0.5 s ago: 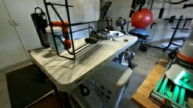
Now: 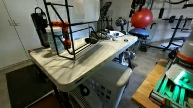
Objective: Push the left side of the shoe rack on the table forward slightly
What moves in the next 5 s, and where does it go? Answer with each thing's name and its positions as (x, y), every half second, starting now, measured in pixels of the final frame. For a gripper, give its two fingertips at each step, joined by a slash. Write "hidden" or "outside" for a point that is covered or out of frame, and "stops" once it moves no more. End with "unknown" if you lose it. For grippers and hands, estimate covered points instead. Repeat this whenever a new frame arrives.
gripper: (139, 11)/(133, 13) (134, 11)/(129, 12) (117, 7)/(114, 6) (105, 3)/outside (99, 1)/outside (87, 12)/(78, 9) (82, 16)/(72, 14) (76, 17)/(69, 17) (72, 18)/(71, 18) (70, 19)/(70, 19) (68, 18)/(68, 18)

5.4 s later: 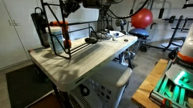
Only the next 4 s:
gripper: (65, 17)/(65, 17) (61, 16)/(61, 16) (58, 16)/(58, 16) (57, 18)/(57, 18) (58, 29)/(58, 29) (71, 32)/(68, 33) (87, 13)/(80, 11) outside (127, 5)/(126, 2)

